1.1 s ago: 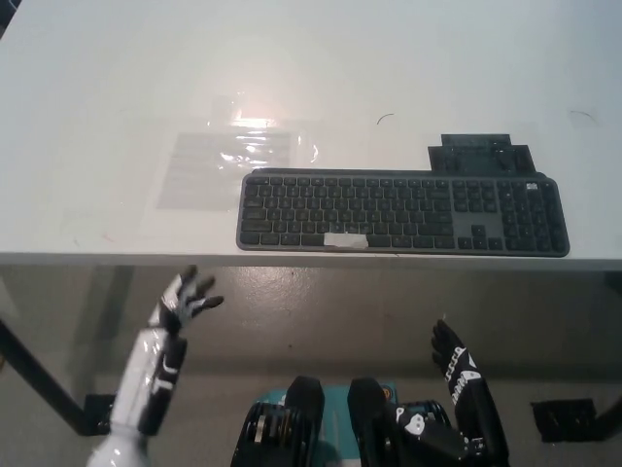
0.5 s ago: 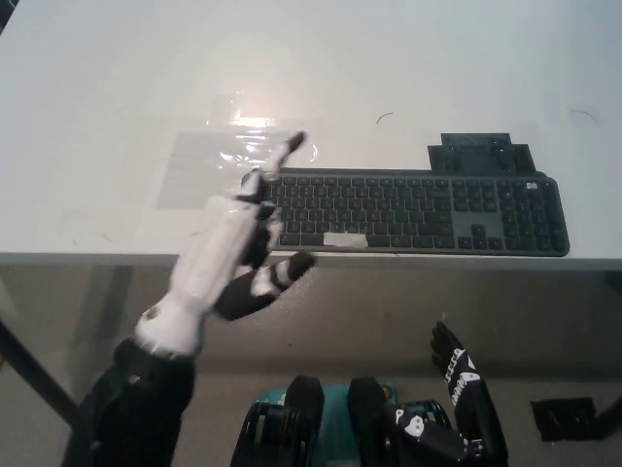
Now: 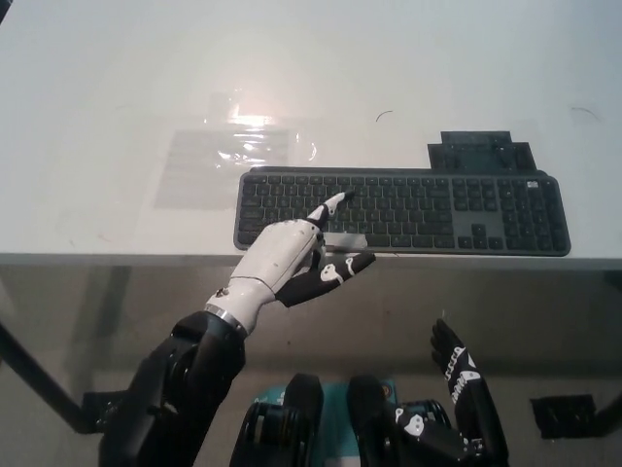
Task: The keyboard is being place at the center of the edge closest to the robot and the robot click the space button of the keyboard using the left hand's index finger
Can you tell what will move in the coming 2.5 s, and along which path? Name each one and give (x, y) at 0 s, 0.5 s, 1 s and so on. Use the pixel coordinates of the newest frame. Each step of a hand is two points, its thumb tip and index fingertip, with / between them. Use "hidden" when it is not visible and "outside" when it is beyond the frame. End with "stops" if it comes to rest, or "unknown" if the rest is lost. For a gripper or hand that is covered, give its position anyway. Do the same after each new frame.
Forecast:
left robot hand: (373, 256)/(352, 194) (363, 279)/(341, 227) (369, 294)/(347, 236) (375, 312)/(355, 249) (393, 337)/(381, 238) (289, 410)/(294, 275)

